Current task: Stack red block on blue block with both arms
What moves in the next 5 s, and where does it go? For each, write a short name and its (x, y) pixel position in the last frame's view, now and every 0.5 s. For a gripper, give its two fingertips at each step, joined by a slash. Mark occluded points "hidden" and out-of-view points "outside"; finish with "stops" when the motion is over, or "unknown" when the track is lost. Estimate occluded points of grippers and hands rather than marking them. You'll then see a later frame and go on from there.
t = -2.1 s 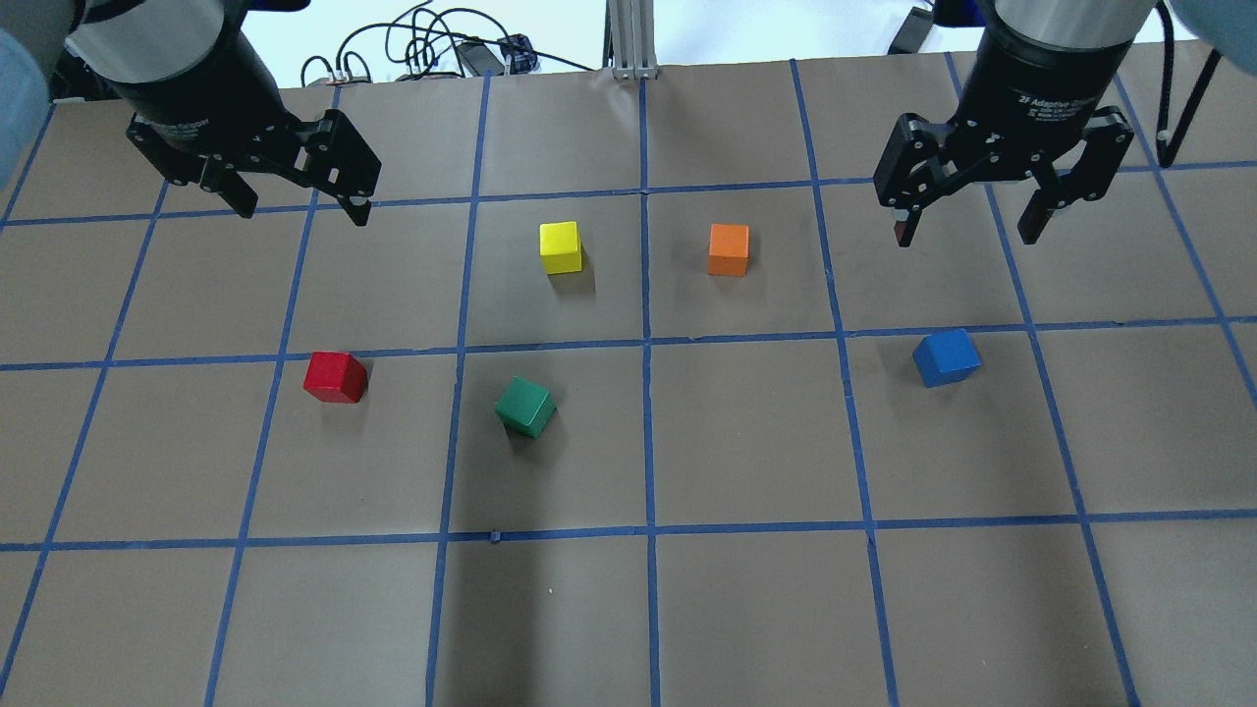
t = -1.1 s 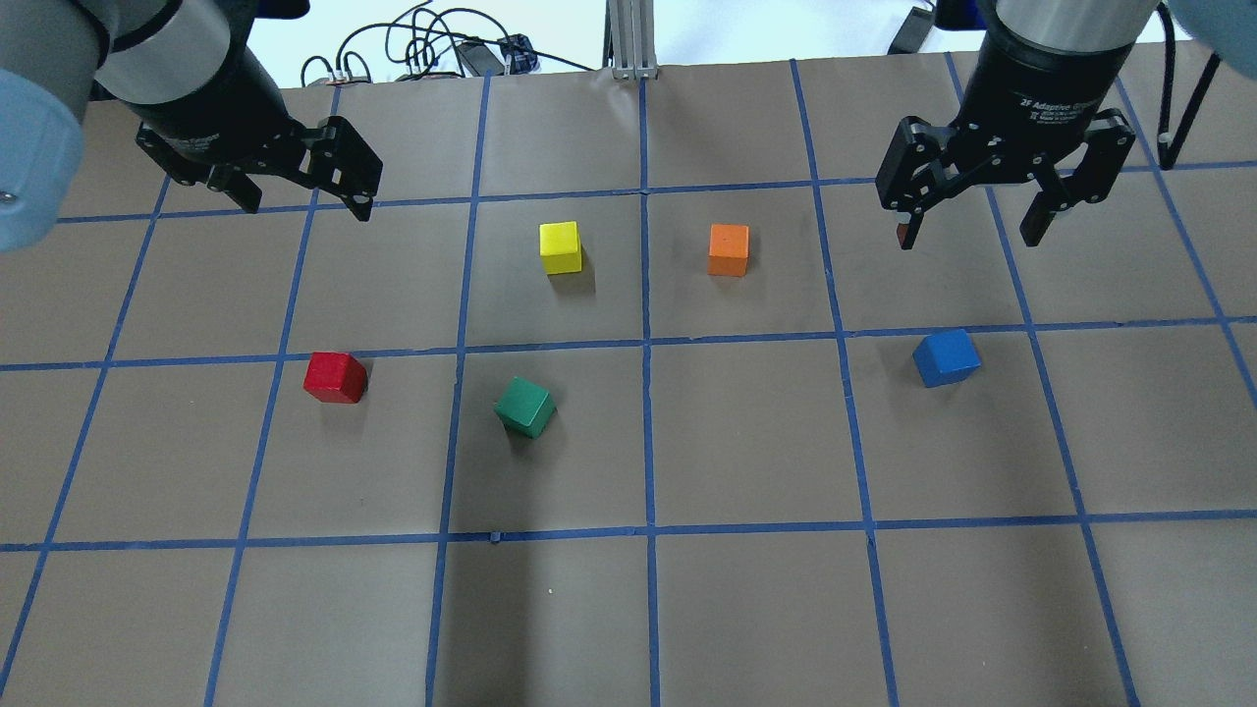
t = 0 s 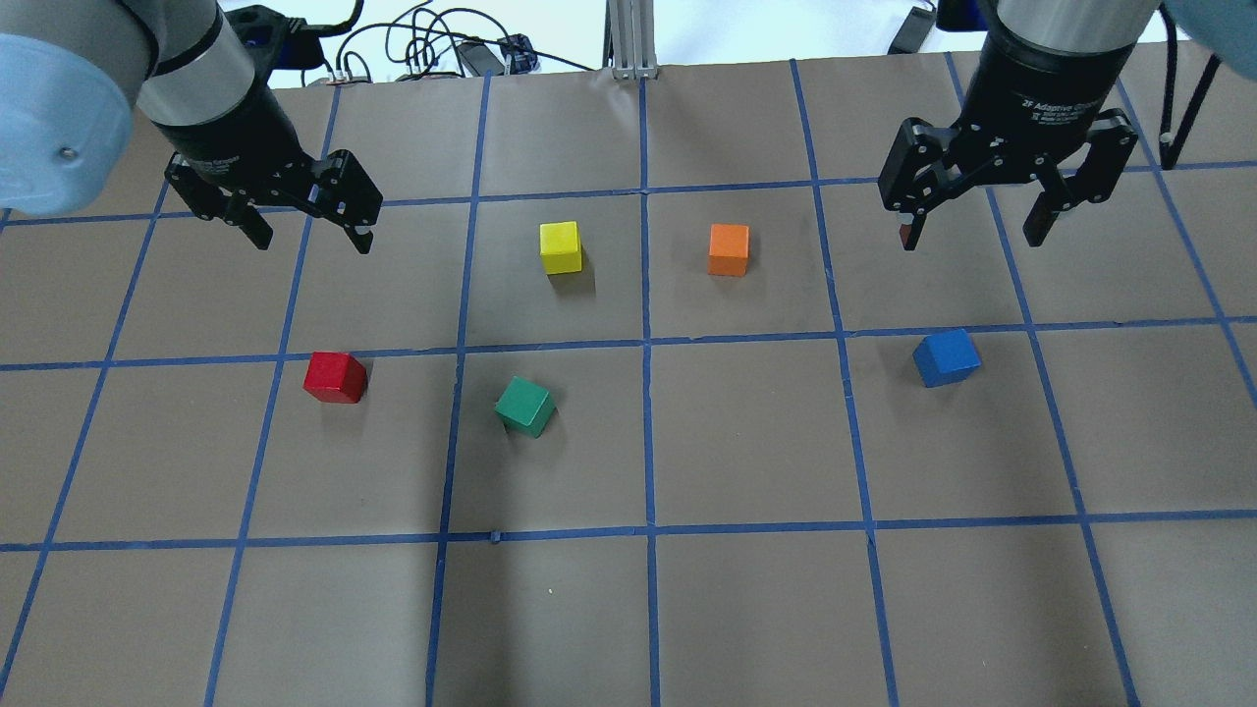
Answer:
red block: (334, 377) (334, 377) (335, 376) (343, 367) (352, 357) (415, 354) (510, 356) (606, 357) (647, 355) stops
robot's left gripper: (269, 242)/(361, 245) (250, 271)/(329, 275) (260, 316)/(329, 322) (296, 365)/(360, 372) (321, 357)/(359, 362) (399, 293)/(440, 296) (549, 299)/(590, 299) (616, 340)/(657, 339) (603, 324)/(668, 323) (500, 243)/(578, 249) (367, 204)/(460, 220)

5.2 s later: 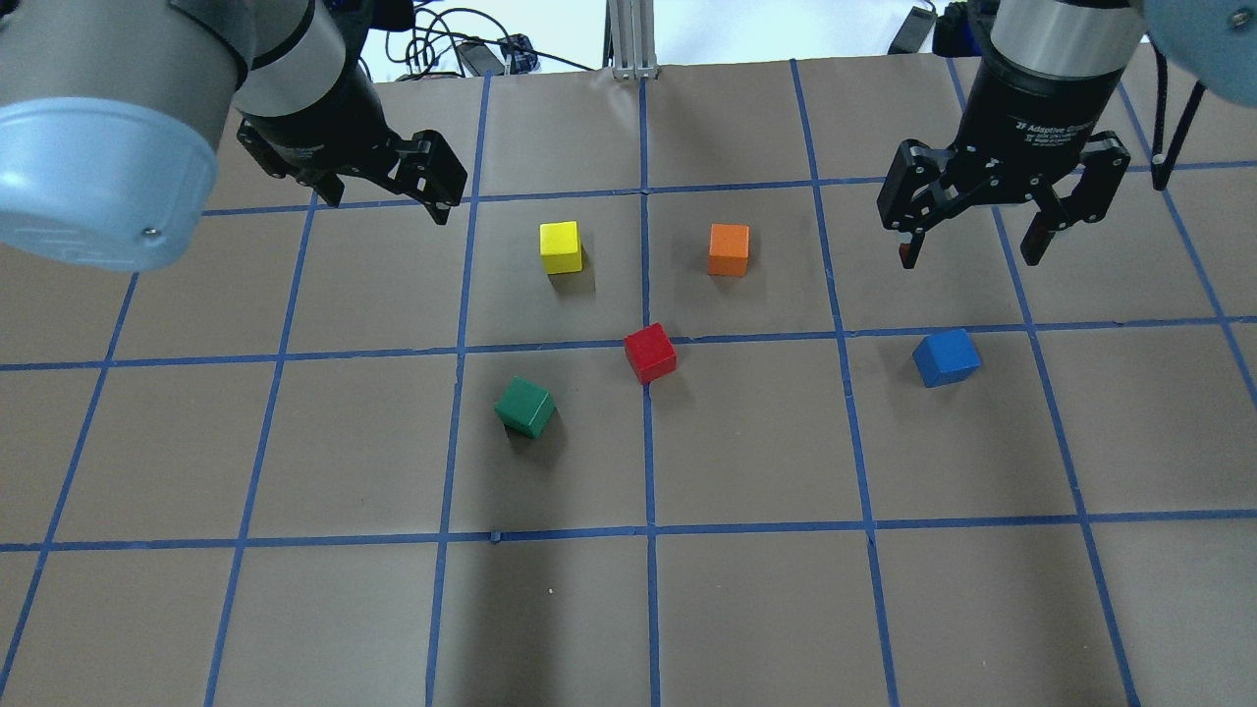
robot's left gripper: (343, 198)/(441, 214) (318, 216)/(416, 227) (245, 244)/(348, 243) (241, 247)/(344, 244) (244, 249)/(348, 246) (245, 248)/(349, 245) (245, 248)/(349, 245) (245, 247)/(348, 244) (244, 240)/(348, 237) stops
robot's right gripper: (908, 260)/(1020, 259) (907, 259)/(1019, 258) (899, 258)/(1009, 257) (888, 269)/(994, 271) (845, 257)/(940, 269) (770, 285)/(852, 300) (694, 302)/(772, 314) (674, 309)/(748, 326) (664, 310)/(728, 346) (657, 314)/(708, 362) (659, 319)/(702, 370)

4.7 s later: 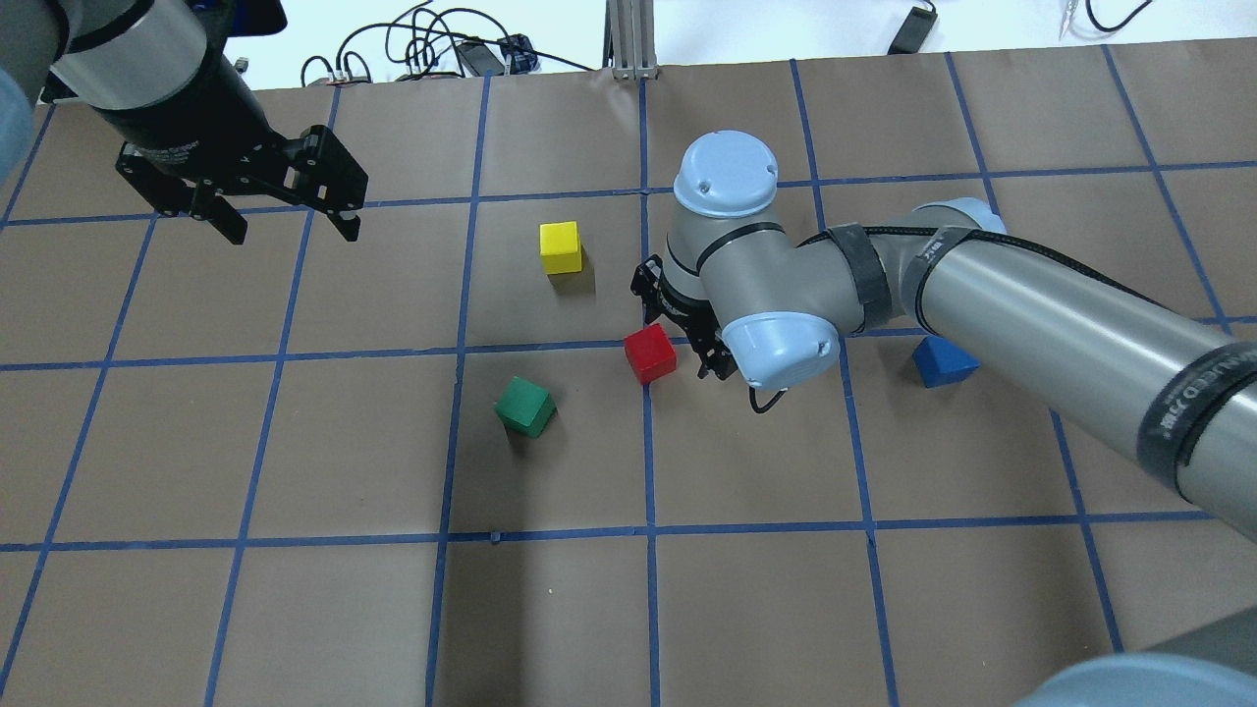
red block: (650, 353) (650, 353) (650, 353) (648, 346) (645, 339) (716, 311) (833, 270) (947, 269) (984, 290) (981, 313) (972, 327)
robot's right gripper: (658, 317)/(705, 368) (657, 315)/(699, 367) (642, 309)/(684, 360) (636, 316)/(678, 365) (633, 326)/(658, 356) (676, 283)/(710, 310) (801, 250)/(848, 268) (924, 262)/(975, 268) (971, 287)/(1019, 285) (962, 314)/(1006, 307) (952, 328)/(995, 320)

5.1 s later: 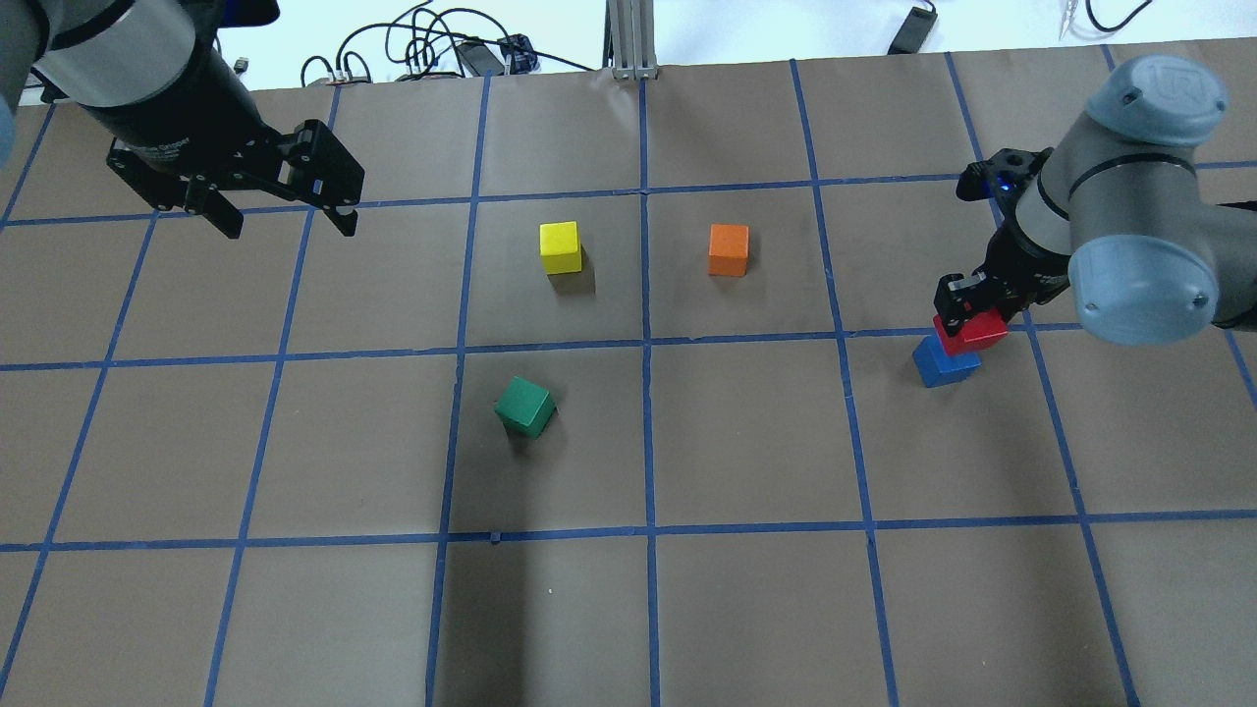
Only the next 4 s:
robot's right gripper: (951, 328)/(994, 321) (947, 336)/(990, 329) (945, 342)/(987, 334) (946, 342)/(988, 333) (946, 343)/(988, 335) (943, 344)/(991, 335) (941, 322)/(1016, 313) (972, 271)/(1060, 268) (931, 241)/(1032, 241)

